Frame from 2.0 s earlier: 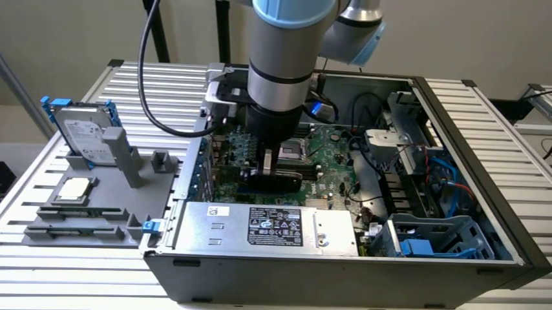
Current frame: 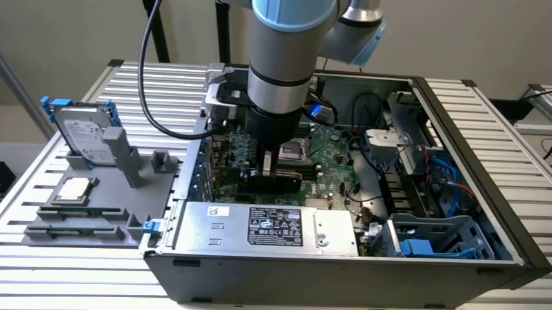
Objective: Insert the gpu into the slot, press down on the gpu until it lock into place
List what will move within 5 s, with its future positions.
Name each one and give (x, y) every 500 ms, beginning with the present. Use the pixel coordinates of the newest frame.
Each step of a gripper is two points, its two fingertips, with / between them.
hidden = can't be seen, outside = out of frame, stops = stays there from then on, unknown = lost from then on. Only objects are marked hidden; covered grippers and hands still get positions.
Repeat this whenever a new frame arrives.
gripper: (263, 171)/(262, 179) (263, 164)/(262, 180) (264, 156)/(263, 172) (263, 153)/(263, 163) (263, 157)/(263, 160) (263, 158)/(263, 159) stops

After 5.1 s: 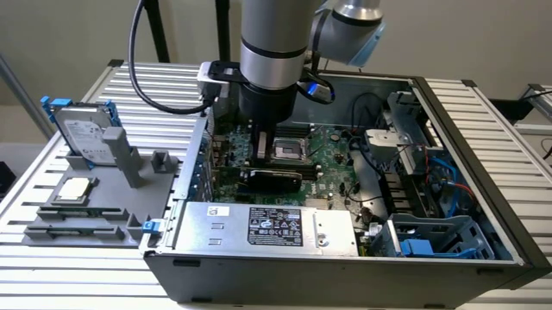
gripper: (259, 160)/(259, 161) (259, 163)/(259, 164) (259, 165)/(259, 167) (259, 165)/(259, 167) (259, 160)/(259, 161) (257, 158)/(257, 160) (250, 158)/(250, 160) (242, 158)/(242, 159) (238, 158)/(238, 159) (234, 158)/(233, 159) (229, 158)/(229, 160)

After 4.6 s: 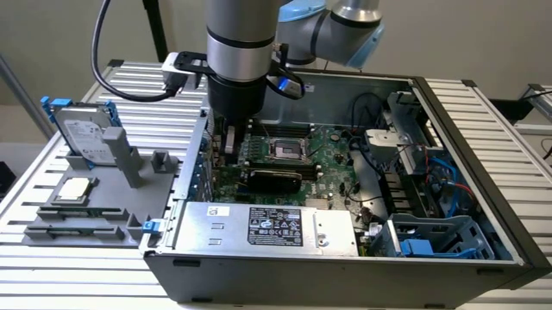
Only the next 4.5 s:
gripper: (233, 158)/(232, 159) (228, 158)/(228, 160) (226, 158)/(225, 160) (223, 158)/(223, 159) (221, 156)/(220, 157) stops

